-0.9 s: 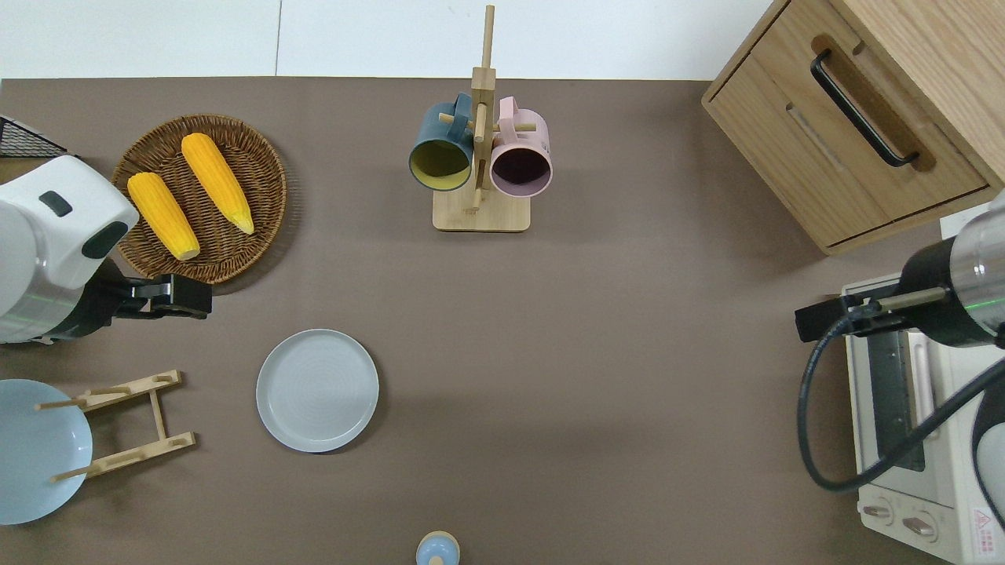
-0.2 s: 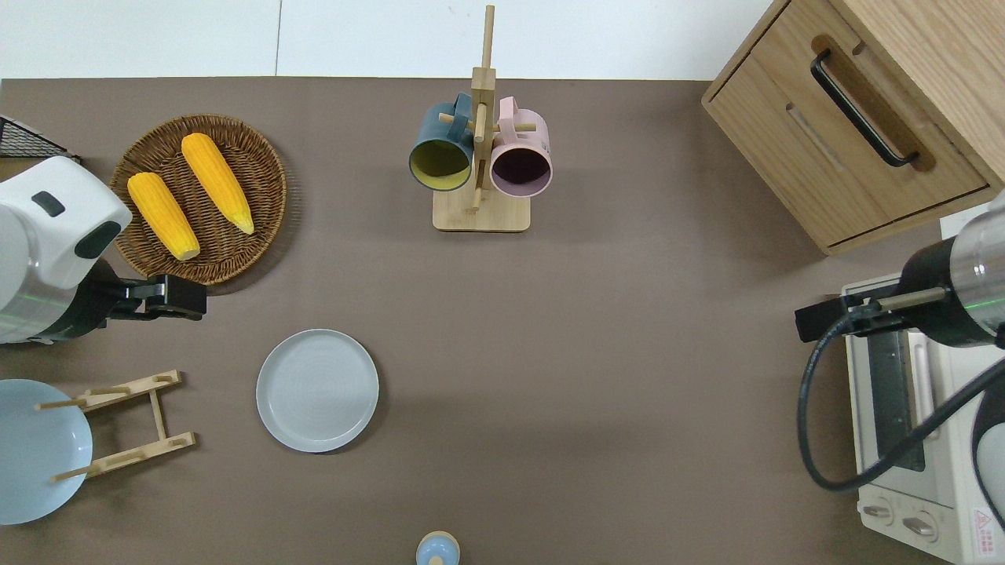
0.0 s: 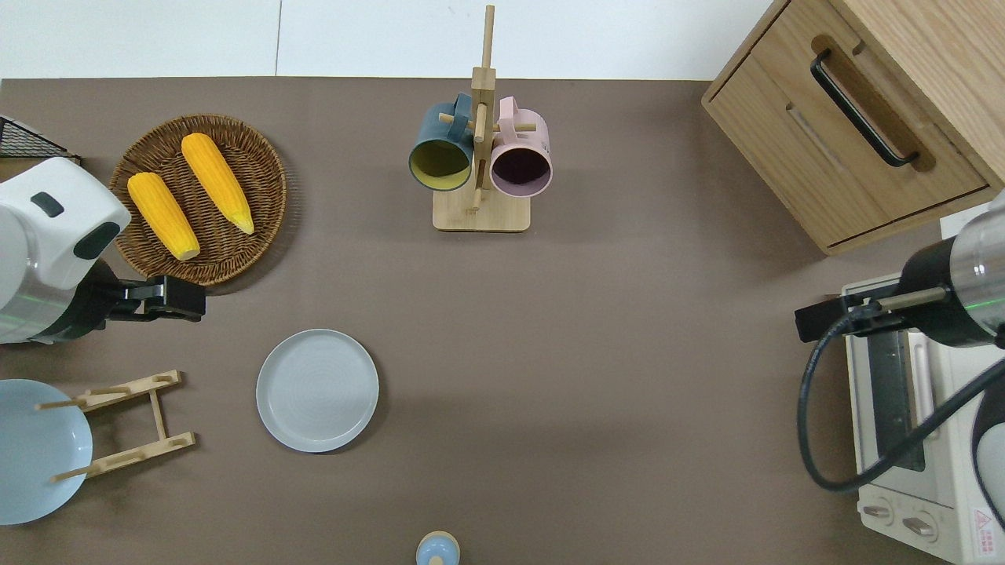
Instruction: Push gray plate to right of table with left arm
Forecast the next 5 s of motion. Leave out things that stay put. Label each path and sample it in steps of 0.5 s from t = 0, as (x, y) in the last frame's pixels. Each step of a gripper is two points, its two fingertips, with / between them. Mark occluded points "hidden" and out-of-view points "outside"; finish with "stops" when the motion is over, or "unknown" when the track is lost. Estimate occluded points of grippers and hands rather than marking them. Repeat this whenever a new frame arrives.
gray plate: (317, 391) (317, 391) (317, 391) (317, 391) (317, 391) (317, 391) (317, 391) (317, 391) (315, 392) (316, 392) (358, 385)
robot's left gripper: (195, 313)/(107, 321) (189, 339)/(101, 349) (189, 402)/(109, 413) (231, 413)/(163, 422) (251, 416)/(188, 427) (273, 404)/(216, 417) (277, 403)/(240, 413) (265, 405)/(262, 406) (265, 405)/(263, 405) (268, 405)/(267, 405) (328, 402)/(327, 403)

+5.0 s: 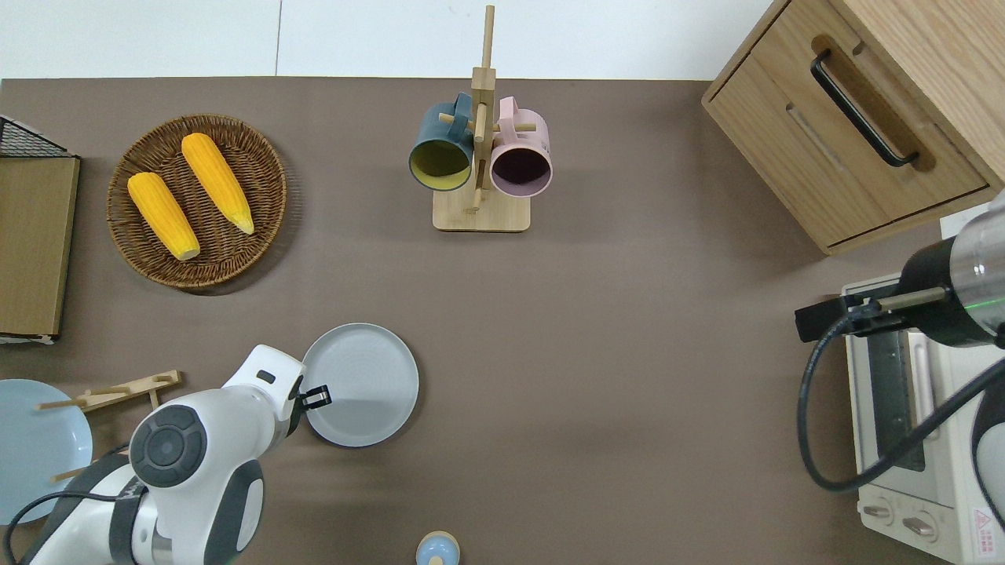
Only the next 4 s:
gray plate: (358, 385) (401, 382) (448, 378) (495, 374) (542, 370) stops
robot's left gripper: (328, 402)/(327, 403) (394, 403)/(393, 404) (464, 403)/(462, 404) (498, 403)/(496, 404) (519, 390)/(489, 411) (520, 384)/(472, 414) (478, 370)/(422, 391) (379, 352)/(313, 365) (285, 345)/(210, 350)

